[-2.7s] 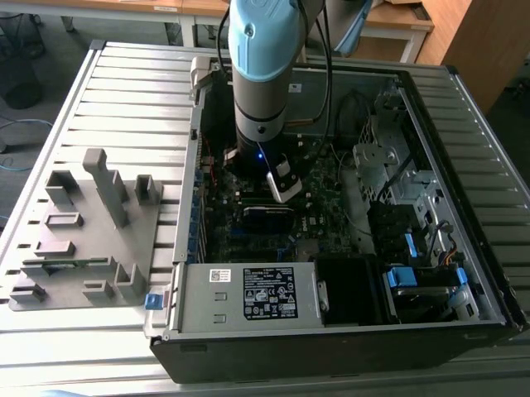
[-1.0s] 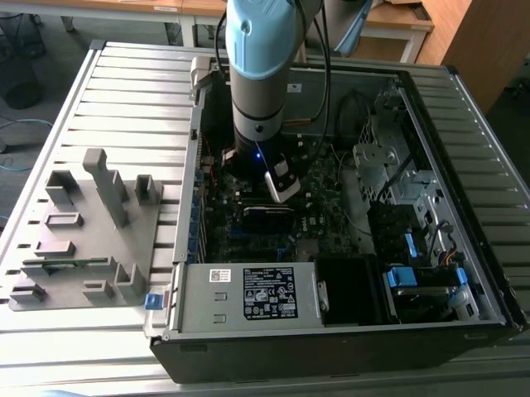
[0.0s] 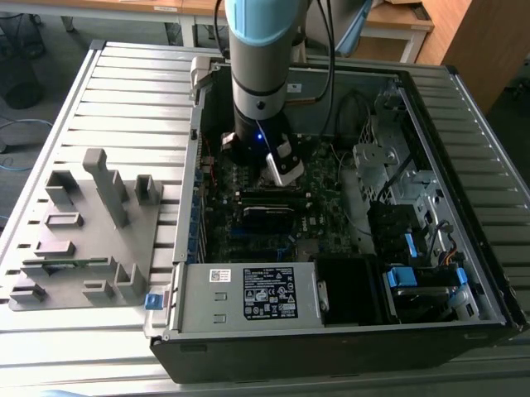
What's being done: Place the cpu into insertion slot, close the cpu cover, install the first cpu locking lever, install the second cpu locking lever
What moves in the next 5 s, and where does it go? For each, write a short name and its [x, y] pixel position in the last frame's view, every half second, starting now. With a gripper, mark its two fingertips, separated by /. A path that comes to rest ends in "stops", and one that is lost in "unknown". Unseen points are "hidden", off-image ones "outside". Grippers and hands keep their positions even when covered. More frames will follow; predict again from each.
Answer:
gripper: [245, 179]/[245, 179] [245, 177]/[245, 177] [245, 177]/[245, 177] [245, 177]/[245, 177] [246, 177]/[246, 177] [251, 177]/[251, 177] [256, 177]/[256, 177] [256, 177]/[256, 177] [256, 177]/[256, 177] [256, 176]/[256, 176] [256, 172]/[255, 172]

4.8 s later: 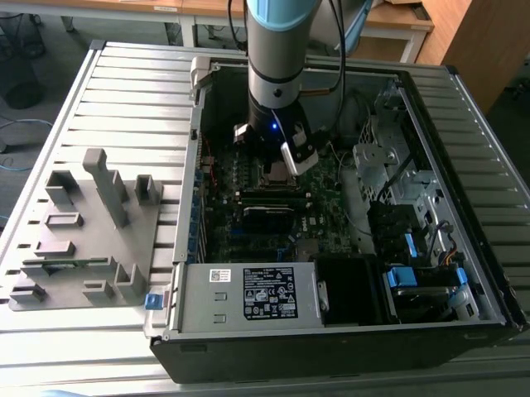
gripper: [256, 174]/[255, 174] [255, 169]/[255, 169] [255, 173]/[255, 173] [258, 172]/[258, 172] [265, 172]/[265, 172] stops

